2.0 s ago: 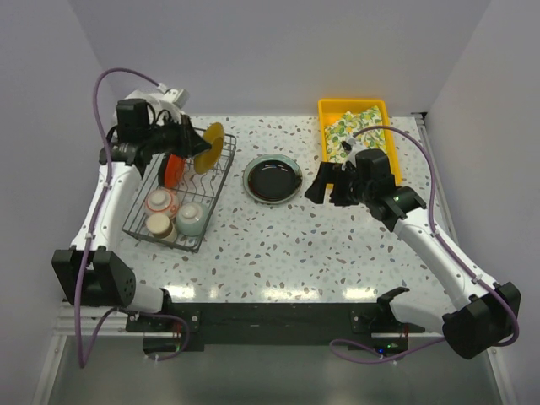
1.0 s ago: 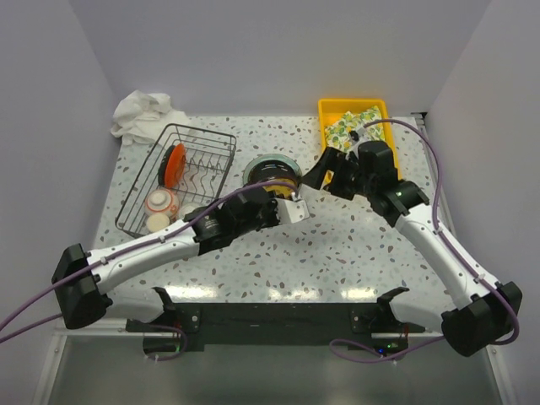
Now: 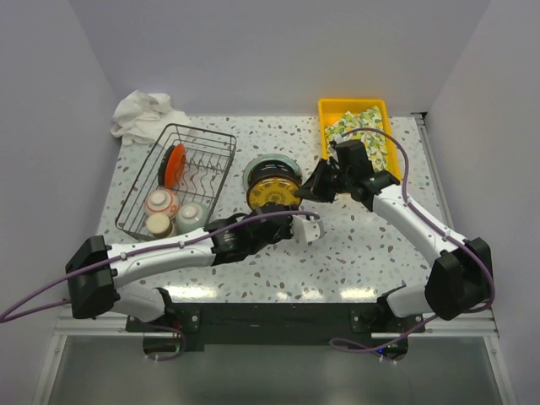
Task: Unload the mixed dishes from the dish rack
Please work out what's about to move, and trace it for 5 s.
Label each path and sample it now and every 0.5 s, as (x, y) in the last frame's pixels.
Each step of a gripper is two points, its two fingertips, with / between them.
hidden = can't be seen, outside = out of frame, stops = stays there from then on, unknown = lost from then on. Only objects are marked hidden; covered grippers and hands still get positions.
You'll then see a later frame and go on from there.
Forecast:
yellow patterned plate: (275, 194) (275, 187) (276, 179) stops
robot's left gripper: (283, 205)/(285, 214) (234, 174)/(255, 199) (176, 171)/(206, 181) (174, 176)/(204, 185) (174, 177)/(204, 187) (173, 179)/(203, 187) (161, 157)/(186, 159) (164, 151)/(176, 152) (171, 155)/(178, 156) stops
robot's right gripper: (297, 194)/(298, 194) (297, 186)/(297, 186) (296, 177)/(297, 178) (291, 175)/(295, 177) (289, 173)/(300, 177) (288, 178)/(303, 182) (298, 187)/(320, 188) (301, 197)/(325, 196) (300, 201)/(324, 200) stops

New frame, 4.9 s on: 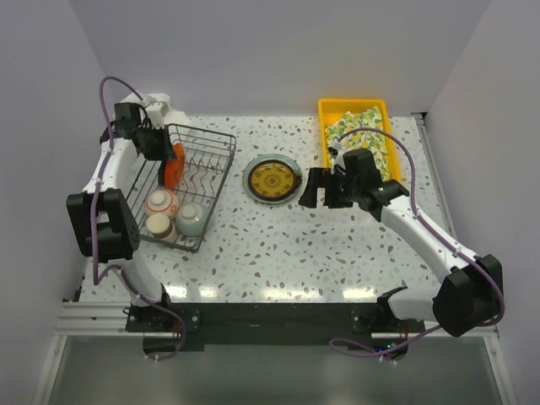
orange plate: (175, 165) (170, 153) (172, 146) (211, 151) (244, 184) (269, 186) (274, 189) (275, 189) (276, 184) (274, 176) (273, 175)
robot's left gripper: (173, 157)/(176, 157) (167, 145)/(169, 145) (169, 138)/(171, 137) (213, 146)/(215, 147) (246, 191)/(247, 193) (275, 204)/(276, 206) (282, 208)/(282, 210) (280, 203)/(284, 216) (223, 164)/(248, 185) (171, 174)/(202, 181) (170, 179)/(202, 186)
robot's right gripper: (300, 202)/(325, 201) (300, 202)/(325, 202) (300, 203)/(324, 203) (298, 200)/(322, 203) (293, 183)/(315, 191) (288, 177)/(306, 186) (291, 188)/(299, 192) (294, 193)/(294, 193) (298, 183)/(299, 183) (293, 174)/(294, 174) (289, 170)/(295, 172)

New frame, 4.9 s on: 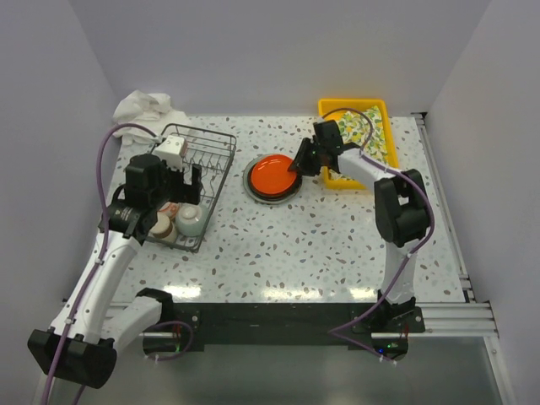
dark teal plate: hidden hidden hidden (168, 166) (168, 166) (168, 166) (168, 166) (167, 164) (163, 152) (185, 145) (231, 173)
robot's left gripper: (170, 178)/(201, 185) (171, 180)/(202, 187) (166, 181)/(197, 185) (153, 155)/(181, 158) (159, 155)/(178, 158) (160, 157)/(168, 158) (166, 159)/(172, 160) (167, 159)/(172, 160) (160, 144)/(165, 145) (185, 142)/(189, 144) (238, 183)/(241, 187)
robot's right gripper: (289, 169)/(295, 172) (288, 174)/(298, 177) (291, 176)/(314, 178) (303, 198)/(328, 199) (304, 199)/(329, 198) (304, 199)/(329, 199) (303, 200)/(328, 200) (303, 200)/(328, 200) (302, 201)/(327, 201) (299, 198)/(323, 201) (294, 192)/(316, 200)

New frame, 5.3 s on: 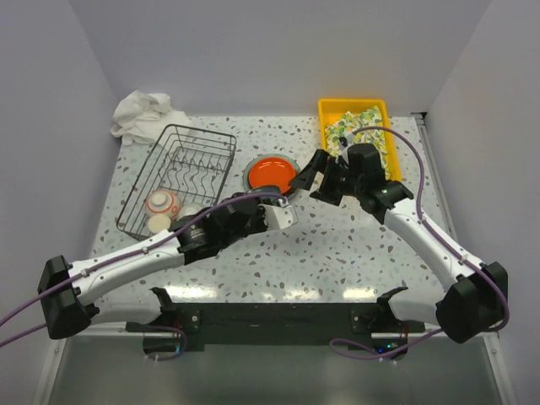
dark teal plate: (265, 195) (272, 200) (275, 200) (278, 199) (279, 194) (278, 177) (273, 174) stops
robot's left gripper: (260, 205)/(262, 209) (277, 208)/(278, 213) (282, 208)/(283, 212) (283, 201)/(289, 218) (260, 187)/(279, 214) (197, 170)/(228, 184) (189, 183)/(221, 195) (190, 187)/(221, 199) (191, 191)/(222, 203) (190, 195)/(221, 205) (173, 199)/(204, 203)
robot's right gripper: (290, 183)/(310, 194) (285, 191)/(300, 200) (286, 197)/(293, 202) (287, 200)/(291, 203) (289, 193)/(292, 196) (284, 169)/(286, 172) (278, 171)/(280, 174) (279, 171)/(290, 177) (278, 174)/(294, 179) (279, 168)/(298, 171) (287, 175)/(313, 177)

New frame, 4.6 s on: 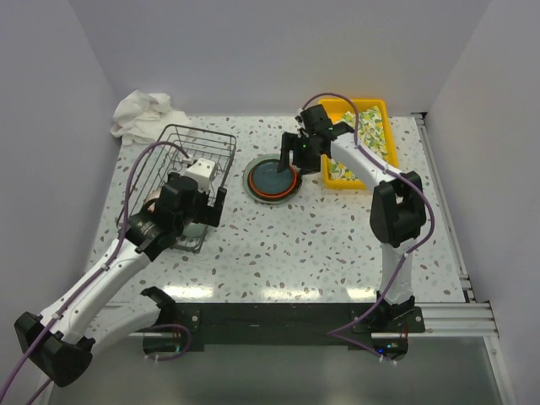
cream and brown cup: hidden (163, 229) (163, 229) (163, 229) (166, 230) (165, 217) (187, 182) (223, 175) (251, 178) (258, 185) (275, 193)
robot's left gripper: (188, 196)/(219, 207) (166, 201)/(198, 204) (146, 215)/(178, 211) (148, 222)/(179, 219) (155, 226)/(180, 223) (152, 214)/(177, 211) (166, 181)/(190, 178) (212, 176)/(226, 174) (239, 177)/(248, 175) (246, 184)/(253, 183) (224, 182)/(244, 181)
robot's right gripper: (279, 171)/(299, 173) (291, 177)/(317, 177) (298, 199)/(324, 199) (298, 198)/(324, 198) (299, 200)/(324, 199) (297, 199)/(322, 199) (285, 192)/(306, 193) (272, 179)/(281, 181) (262, 181)/(266, 182) (262, 182)/(262, 182) (273, 191)/(274, 190)

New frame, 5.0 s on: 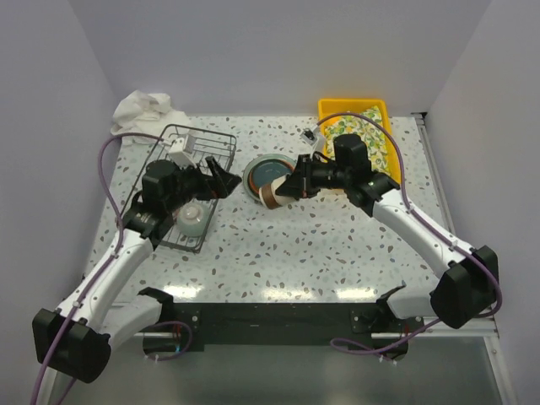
cream and brown cup: (277, 193) (334, 203) (367, 205) (374, 208) stops
robot's left gripper: (217, 179)/(240, 178) (169, 183)/(202, 183) (161, 189)/(194, 191) (165, 193)/(198, 195) (171, 200)/(202, 198) (167, 219)/(191, 204) (172, 226)/(190, 210) (175, 225)/(194, 207) (180, 222)/(197, 205) (181, 220)/(196, 204) (178, 223)/(193, 207)
robot's right gripper: (277, 191)/(278, 191) (327, 199)/(328, 199) (359, 200)/(360, 200) (356, 205)/(370, 204) (349, 187)/(377, 189) (333, 188)/(362, 191) (327, 189)/(354, 192) (325, 189)/(352, 192) stops

